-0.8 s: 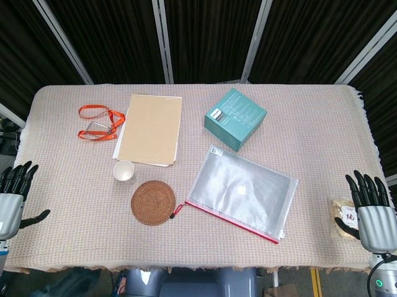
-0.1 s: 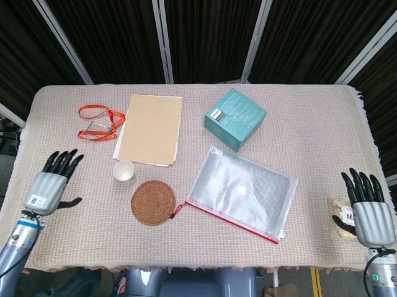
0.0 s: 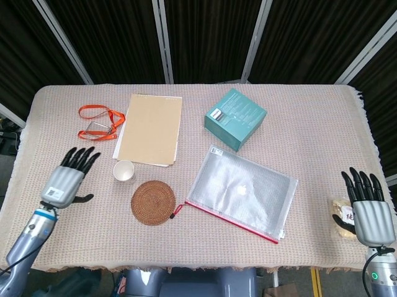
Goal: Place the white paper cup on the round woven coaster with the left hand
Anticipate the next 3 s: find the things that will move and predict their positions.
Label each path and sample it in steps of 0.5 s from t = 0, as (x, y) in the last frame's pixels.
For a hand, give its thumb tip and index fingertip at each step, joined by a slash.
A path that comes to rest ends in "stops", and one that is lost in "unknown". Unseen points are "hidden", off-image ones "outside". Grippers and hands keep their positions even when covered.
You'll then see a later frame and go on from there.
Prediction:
white paper cup: (125, 172) (125, 172) (125, 172) (134, 176) (148, 194) (151, 199) (152, 199)
left hand: (92, 196)/(100, 153) (120, 186)/(133, 151) (124, 184)/(132, 159) (133, 187)/(140, 164) (145, 205)/(154, 183) (135, 204)/(146, 172) (122, 198)/(135, 156)
right hand: (333, 215)/(342, 172) (340, 212)/(351, 168) (341, 210)/(353, 167) (341, 210)/(353, 167) (343, 210)/(356, 167) stops

